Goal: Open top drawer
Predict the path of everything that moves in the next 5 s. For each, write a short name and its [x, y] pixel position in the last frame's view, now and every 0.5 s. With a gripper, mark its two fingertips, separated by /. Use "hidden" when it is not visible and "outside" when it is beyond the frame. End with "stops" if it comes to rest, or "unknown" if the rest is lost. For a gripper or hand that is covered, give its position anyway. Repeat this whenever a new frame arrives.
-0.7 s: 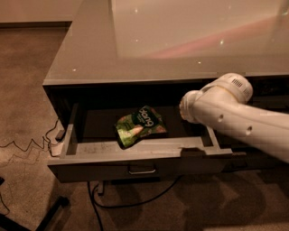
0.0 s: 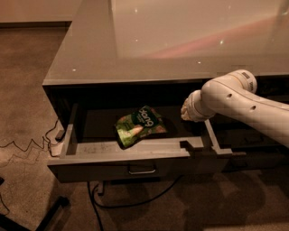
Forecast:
gray drawer with metal handle: [139, 143] [139, 143] [139, 143] [139, 144] [140, 147] [140, 149] [140, 152] [141, 155] [141, 159] stops
green snack bag: [140, 126] [140, 126] [140, 126] [140, 128] [140, 131] [140, 135] [141, 139] [142, 142] [142, 147] stops
robot gripper: [184, 115]/[185, 119] [185, 125]/[186, 129] [186, 136]/[187, 140] [187, 144]/[188, 148] [187, 149]/[188, 153] [187, 154]/[188, 158] [189, 159]/[190, 164] [192, 165]/[193, 170] [193, 169]/[195, 174] stops

